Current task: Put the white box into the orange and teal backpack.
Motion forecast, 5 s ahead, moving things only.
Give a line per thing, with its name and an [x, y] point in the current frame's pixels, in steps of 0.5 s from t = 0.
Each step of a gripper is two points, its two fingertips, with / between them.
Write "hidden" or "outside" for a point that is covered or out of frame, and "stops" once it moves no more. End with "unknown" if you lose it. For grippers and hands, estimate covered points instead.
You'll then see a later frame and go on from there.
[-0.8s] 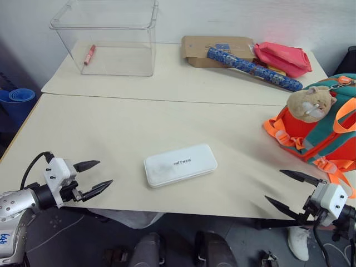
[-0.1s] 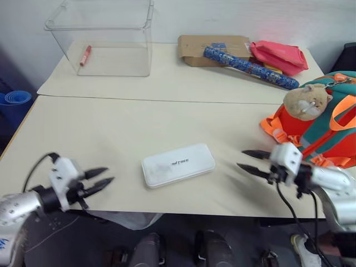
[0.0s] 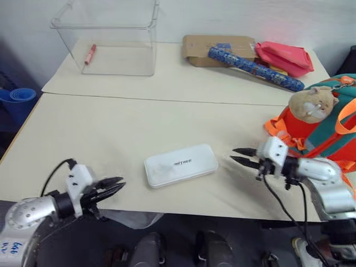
white box: [181, 165] [183, 166] [191, 170] [191, 170] [186, 167] [187, 161] [188, 158] [185, 157] [170, 146] [144, 132] [151, 107]
orange and teal backpack: [326, 125] [326, 125] [326, 125] [326, 125] [326, 125] [326, 125] [326, 125] [322, 123] [313, 117] [276, 132] [255, 144]
beige plush zipper charm: [310, 104] [310, 104] [310, 104] [310, 104] [310, 104] [310, 104] [310, 104] [301, 102] [278, 96] [240, 123] [222, 144]
left gripper: [123, 178]/[126, 182] [140, 172]/[141, 176] [153, 169]/[152, 172] [145, 165]/[148, 164] [163, 162]/[169, 157] [171, 158]/[177, 154] [171, 155]/[175, 158] [166, 153]/[171, 160] [153, 144]/[156, 150] [129, 131]/[132, 137] [134, 110]/[138, 115]
right gripper: [232, 150]/[230, 156] [223, 161]/[223, 165] [227, 175]/[227, 178] [235, 173]/[235, 175] [225, 170]/[225, 172] [228, 171]/[226, 176] [293, 171]/[274, 179] [322, 157]/[295, 164] [277, 127]/[261, 134] [249, 149]/[240, 158] [243, 172]/[237, 182]

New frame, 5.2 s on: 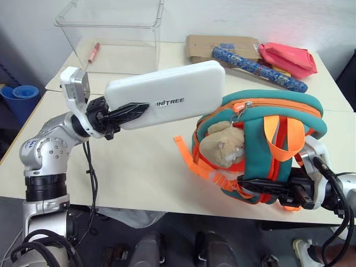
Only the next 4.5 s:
white box: [165, 95] [199, 116] [230, 123] hidden hidden hidden hidden hidden hidden hidden
orange and teal backpack: [257, 144] [260, 140] [258, 137] [255, 134] [257, 132] [258, 131] [258, 135] [261, 135] stops
beige plush zipper charm: [222, 145] [219, 143] [215, 140] [212, 137] [217, 135] [225, 131] [177, 104] [189, 136] [184, 137] [184, 137]
left gripper: [146, 100]/[150, 105] [186, 113]/[187, 124] [221, 118]/[221, 131] [222, 114]/[221, 131] [209, 116]/[208, 146] [213, 120]/[215, 139] [164, 95]/[165, 104] [181, 139]/[180, 145] [177, 147]/[180, 154] [140, 146]/[145, 171]
right gripper: [243, 172]/[238, 182] [238, 168]/[232, 177] [235, 163]/[228, 171] [232, 159]/[225, 166] [236, 155]/[229, 162] [236, 154]/[229, 160] [243, 156]/[236, 162] [248, 154]/[241, 159] [245, 152]/[238, 157] [276, 164]/[258, 184]

